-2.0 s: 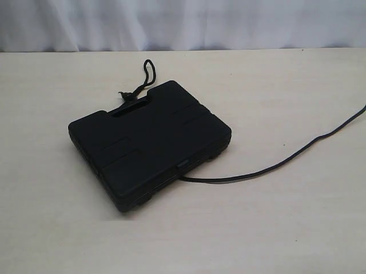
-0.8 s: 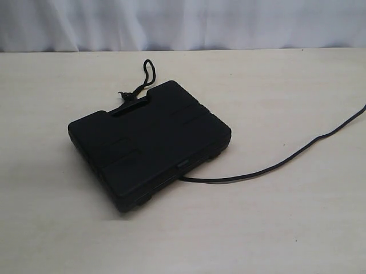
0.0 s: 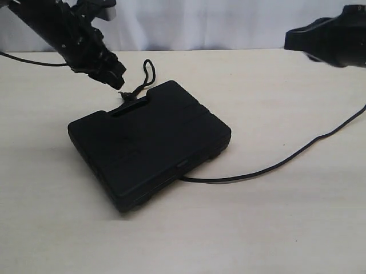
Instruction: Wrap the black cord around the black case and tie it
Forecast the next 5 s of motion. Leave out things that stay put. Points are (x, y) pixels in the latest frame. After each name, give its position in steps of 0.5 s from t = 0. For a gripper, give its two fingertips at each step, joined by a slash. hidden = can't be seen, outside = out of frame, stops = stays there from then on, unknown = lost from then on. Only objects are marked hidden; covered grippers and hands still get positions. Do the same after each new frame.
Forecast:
black plastic case: (150, 143) (152, 143) (154, 144) (161, 138) (175, 124) (188, 112) (195, 107) (198, 103) (199, 102) (203, 100) (211, 100)
black cord: (229, 163) (229, 163) (230, 163) (230, 157) (229, 151) (227, 145) (225, 141) stops
robot's left gripper: (108, 80)/(121, 87) (105, 93)/(120, 100) (113, 113)/(128, 120) (124, 115)/(132, 117) (152, 81)/(163, 77) (171, 79)/(182, 73) (173, 78)/(184, 69) (173, 77)/(184, 69) (172, 75)/(183, 67) (174, 69)/(195, 61) (115, 44)/(135, 43)
robot's right gripper: (285, 37)/(288, 37) (268, 100)/(271, 99) (249, 107)/(252, 107) (252, 107)/(254, 106) (233, 86)/(235, 84) (211, 134)/(222, 124) (181, 167)/(228, 130) (177, 145)/(222, 115) (179, 141)/(210, 121) (182, 132)/(216, 115) (198, 135)/(233, 123)

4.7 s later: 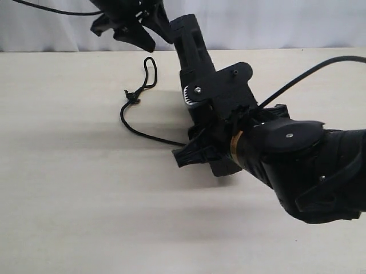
black plastic case: (206, 99) (214, 101) (216, 103) (218, 105) (226, 112) (233, 118) (234, 119) (228, 119) (216, 118) (210, 117) (207, 116)
black cord: (224, 138) (224, 138) (224, 138) (226, 140) (226, 136) (225, 137) (225, 142) (229, 139) (232, 136) stops
robot's left gripper: (155, 46)/(175, 38) (102, 64)/(121, 67) (118, 93)/(135, 96) (137, 96)/(149, 99) (142, 85)/(146, 86) (133, 83)/(135, 86) (140, 113)/(139, 119) (153, 99)/(152, 105) (174, 89)/(174, 95) (181, 94)/(181, 100) (183, 88)/(184, 94)
robot's right gripper: (190, 132)/(224, 118) (201, 136)/(236, 124) (203, 144)/(238, 132) (205, 147)/(240, 135) (216, 158)/(251, 147) (229, 171)/(265, 161) (230, 169)/(265, 158) (230, 171)/(264, 156) (209, 180)/(238, 159) (196, 190)/(239, 166) (196, 161)/(251, 144)

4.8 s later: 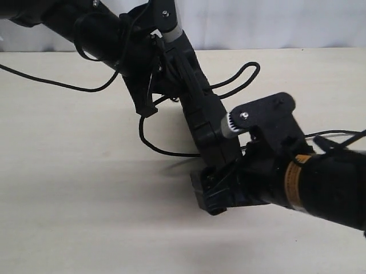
black plastic case: (207, 116) (207, 116) (207, 116) (198, 122) (189, 128) (180, 134) (176, 152) stops
black cord: (233, 136) (233, 136) (233, 136) (234, 132) (235, 128) (236, 124) (237, 129) stops
robot's left gripper: (183, 89)/(184, 95) (183, 88)/(184, 94) (183, 88)/(184, 94) (183, 89)/(184, 95) (183, 87)/(184, 98) (128, 106)/(126, 130) (155, 95)/(160, 117) (177, 110)/(183, 129) (183, 125)/(185, 130) stops
robot's right gripper: (190, 179)/(242, 158) (245, 115)/(300, 106) (252, 106)/(287, 99) (237, 65)/(262, 78) (238, 74)/(240, 75) (237, 72)/(240, 74) (237, 75)/(239, 76) (237, 75)/(239, 76) (234, 66)/(250, 78) outside outside

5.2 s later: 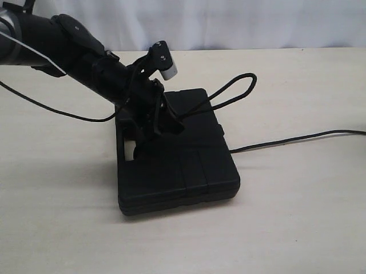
black plastic case: (176, 152) (176, 152) (176, 152) (181, 155) (184, 156) stops
black cord: (238, 131) (239, 132) (240, 129) (245, 118) (249, 128) (243, 127) (234, 118) (229, 119) (229, 119) (230, 119) (227, 115)
robot's left gripper: (184, 128)/(185, 133) (184, 133)/(186, 138) (185, 135)/(186, 140) (191, 125)/(193, 128) (187, 127)/(188, 129) (187, 127)/(188, 130) (187, 127)/(188, 130) (175, 105)/(183, 117) (202, 45)/(212, 46) (213, 50)/(221, 51) (220, 34)/(220, 34)
robot's right gripper: outside outside outside outside (307, 123)/(309, 120) (290, 117)/(292, 114) (261, 100)/(263, 98) (241, 92)/(243, 90) (240, 92)/(243, 90) (240, 91)/(243, 89) (237, 90)/(255, 79)

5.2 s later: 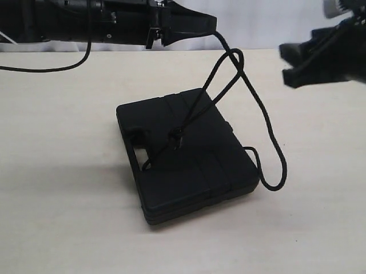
black plastic case: (185, 156) (185, 156) (185, 156) (185, 156) (185, 156) (185, 156) (185, 156) (185, 156) (185, 156) (164, 157) (133, 144)
black cord: (226, 114) (224, 107) (221, 100) (221, 95) (232, 96) (240, 101) (245, 106) (246, 110) (246, 112) (230, 103) (211, 118)
robot's left gripper: (221, 26)/(221, 26) outside outside outside outside (101, 131)/(122, 133) (126, 150)/(147, 150) (129, 151)/(150, 150) (120, 146)/(142, 147) (128, 147)/(139, 147) (74, 113)/(84, 111)
robot's right gripper: (278, 52)/(310, 38) (310, 16)/(349, 8) (244, 34)/(272, 29) (212, 17)/(234, 9) outside outside/(320, 0) (313, 9)/(315, 9) (304, 10)/(306, 10) (303, 10)/(305, 10) (302, 11)/(304, 12) outside

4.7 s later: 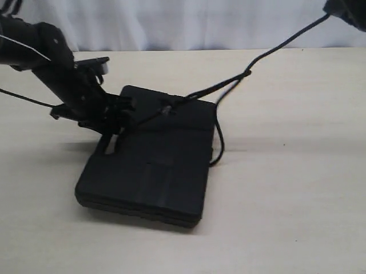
black plastic case: (150, 158) (122, 134) (121, 138) (121, 140) (121, 140) (121, 139) (129, 134) (147, 131) (163, 142) (170, 144) (170, 144)
black cord: (220, 96) (205, 132) (206, 133) (206, 133) (206, 133) (206, 133) (210, 124) (220, 115) (230, 127) (236, 129) (236, 129)
robot's left gripper: (110, 132)/(118, 131) (75, 114)/(84, 112) (76, 119)/(85, 117) (76, 126)/(85, 124) (76, 123)/(85, 122) (76, 123)/(85, 122) (76, 123)/(85, 122) (88, 122)/(97, 119) (110, 132)/(118, 129) (104, 125)/(122, 119) (70, 121)/(71, 121)
robot's right gripper: (330, 6)/(332, 7) outside outside outside (253, 109)/(265, 98) (219, 138)/(221, 120) (215, 137)/(216, 134) (283, 114)/(284, 112) (297, 114)/(298, 113) (298, 122)/(316, 107) (304, 93)/(308, 91)

